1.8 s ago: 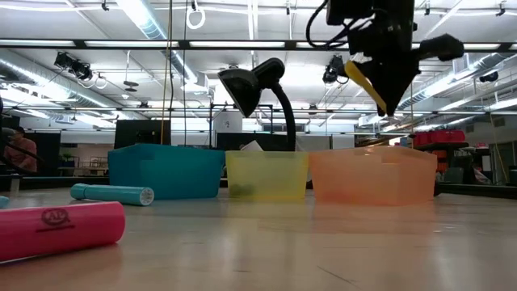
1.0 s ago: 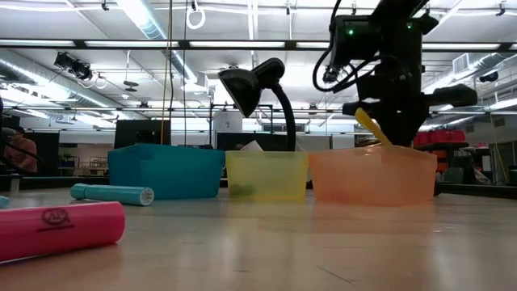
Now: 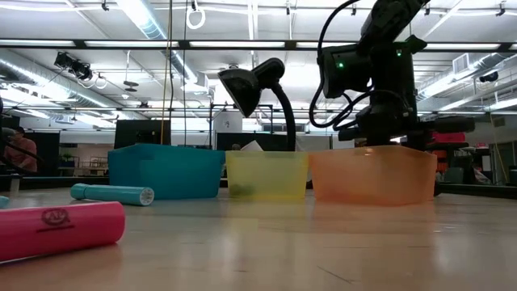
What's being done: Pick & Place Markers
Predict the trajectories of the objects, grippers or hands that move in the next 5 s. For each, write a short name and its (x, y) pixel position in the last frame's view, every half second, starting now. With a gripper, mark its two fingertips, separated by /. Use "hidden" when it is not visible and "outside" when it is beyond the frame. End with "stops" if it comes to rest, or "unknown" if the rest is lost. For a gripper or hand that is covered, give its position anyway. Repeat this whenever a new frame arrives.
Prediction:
robot's left gripper: outside outside outside outside outside outside outside (76, 12)/(47, 0) (34, 34)/(6, 25) outside outside
robot's right gripper: (405, 186)/(395, 185) (406, 184)/(394, 183) (361, 137)/(355, 138) (315, 48)/(313, 54) outside outside outside outside outside outside outside

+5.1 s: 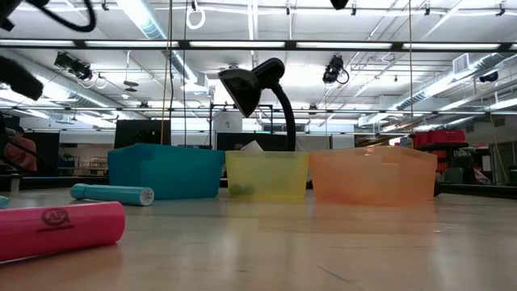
pink marker: hidden hidden hidden hidden hidden hidden (37, 69) (160, 7) hidden hidden hidden
robot's left gripper: outside outside outside outside outside outside (60, 72)/(47, 71) outside outside outside outside

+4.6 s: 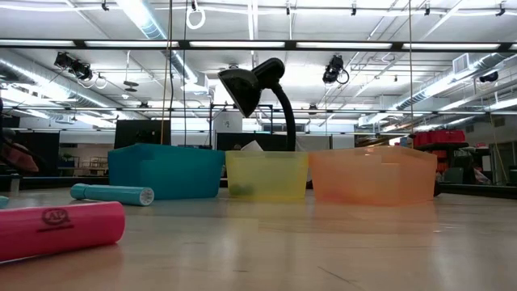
pink marker: hidden hidden hidden hidden hidden (399, 24) (395, 55) (390, 95) (378, 131) (369, 141) (387, 198)
robot's right gripper: outside outside outside outside outside (387, 38)/(386, 38) (411, 81)/(410, 81) (403, 122)/(402, 122) (394, 154)/(393, 154) (388, 167)/(387, 167) (401, 167)/(387, 167)

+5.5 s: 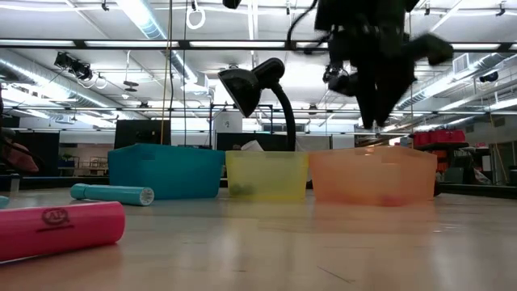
robot's left gripper: outside outside outside outside (209, 1)/outside (63, 60)/(76, 31) (12, 67)/(29, 46) outside outside outside outside
robot's right gripper: (379, 134)/(370, 135) (349, 16)/(341, 30) outside outside outside outside outside outside outside/(433, 16) (472, 1)/(446, 23) (470, 4)/(445, 26)

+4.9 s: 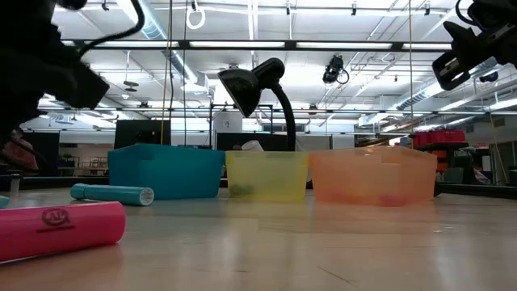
teal marker: (2, 202) (3, 202) (4, 197) (13, 173) (54, 141) (93, 116) (120, 117) (148, 117) (170, 119) (171, 126) (174, 140)
robot's left gripper: outside outside outside outside (72, 124)/(82, 121) (94, 123)/(103, 121) (147, 123)/(154, 121) (174, 129)/(179, 127) (176, 120)/(181, 118) (170, 123)/(174, 121) (171, 137)/(176, 136)
robot's right gripper: (471, 3)/(446, 25) (470, 3)/(445, 25) (470, 3)/(445, 26) (470, 3)/(445, 26) (472, 2)/(447, 25) (436, 35)/(420, 52) (420, 56)/(409, 69) stops

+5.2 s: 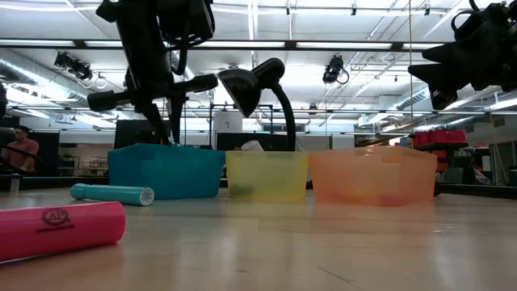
robot's left gripper: (173, 144)/(178, 143) (169, 153)/(178, 151) (170, 153)/(189, 147) (177, 126)/(196, 118) (190, 102)/(207, 88) (193, 99)/(208, 84) (170, 81)/(184, 60) (38, 34)/outside outside outside outside
robot's right gripper: (420, 56)/(409, 69) (420, 56)/(409, 69) (420, 56)/(409, 69) (404, 57)/(399, 73) (404, 57)/(399, 72) (400, 69)/(397, 84) (397, 78)/(394, 91) stops

